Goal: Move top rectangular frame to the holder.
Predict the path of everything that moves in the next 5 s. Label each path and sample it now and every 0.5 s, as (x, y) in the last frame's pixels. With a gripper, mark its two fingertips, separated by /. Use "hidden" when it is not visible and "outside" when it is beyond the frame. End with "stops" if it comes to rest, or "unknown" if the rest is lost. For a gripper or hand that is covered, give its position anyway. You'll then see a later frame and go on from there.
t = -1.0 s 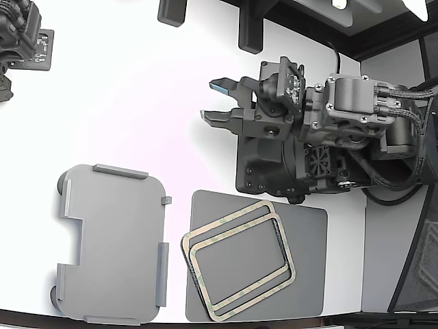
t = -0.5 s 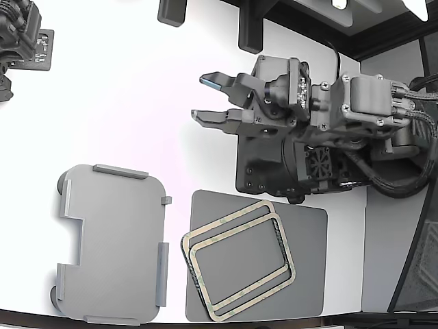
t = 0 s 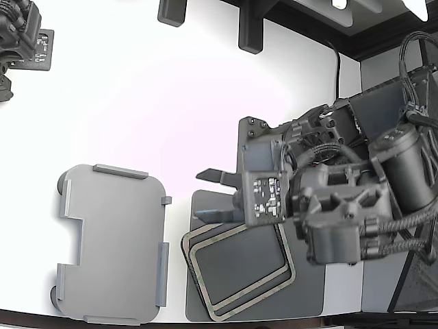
tan rectangular frame: (243, 266) (243, 266) (243, 266) (243, 266) (243, 266) (243, 266) (243, 266) (243, 266) (244, 269) (220, 266) (179, 259)
right gripper: (194, 215)/(196, 177) (229, 256)/(224, 224) (226, 259)/(219, 231) (224, 256)/(217, 231) (221, 252)/(215, 232) (220, 248)/(215, 233) (219, 243)/(215, 236) (218, 242)/(214, 236) (220, 241)/(217, 235) (208, 236)/(206, 233) (186, 231)/(185, 231)

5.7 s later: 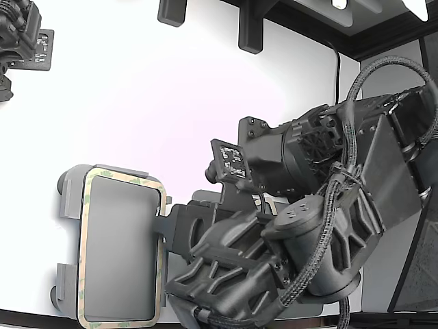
tan rectangular frame: (123, 249) (119, 250) (115, 248) (117, 246) (120, 245) (119, 244) (116, 245) stops
right gripper: (155, 223)/(155, 228) (152, 222)/(152, 227) (148, 221)/(149, 226) (150, 220)/(151, 224) (153, 219)/(154, 224) (153, 219)/(154, 224) (152, 219)/(153, 225) (151, 219)/(152, 225) (184, 159)/(181, 175) (218, 99)/(210, 125) (238, 63)/(227, 95)

